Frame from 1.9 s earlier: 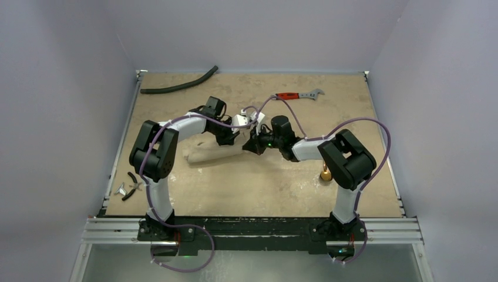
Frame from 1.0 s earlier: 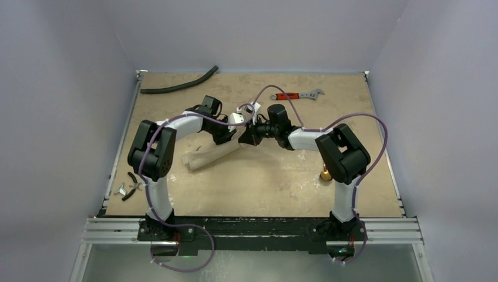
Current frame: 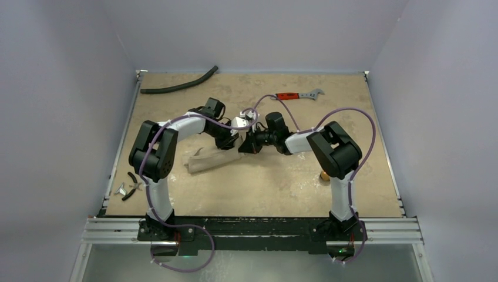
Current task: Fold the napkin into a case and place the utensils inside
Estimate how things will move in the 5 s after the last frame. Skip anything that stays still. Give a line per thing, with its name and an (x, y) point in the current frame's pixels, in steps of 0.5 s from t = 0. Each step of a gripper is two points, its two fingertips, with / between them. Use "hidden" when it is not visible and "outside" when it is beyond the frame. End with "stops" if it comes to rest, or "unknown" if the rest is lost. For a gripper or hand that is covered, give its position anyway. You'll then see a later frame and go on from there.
left gripper: (229, 150)/(234, 146) (230, 153)/(236, 150) (230, 152)/(236, 149) (225, 143)/(230, 143) (222, 146)/(228, 145) (222, 148)/(228, 147) (223, 149)/(229, 147) (226, 135)/(232, 135) (214, 161)/(220, 162) (211, 166)/(216, 167) (209, 163)/(215, 164)

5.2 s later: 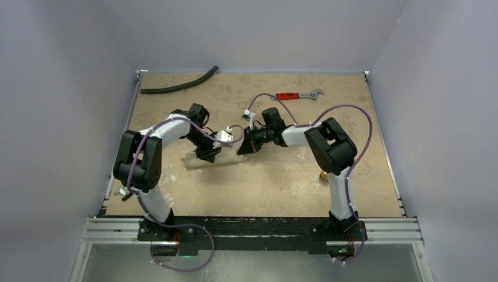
right gripper: (237, 153)/(239, 155) (240, 155)/(248, 155) (237, 152)/(243, 153) (231, 151)/(236, 152) (226, 150)/(230, 152) stops

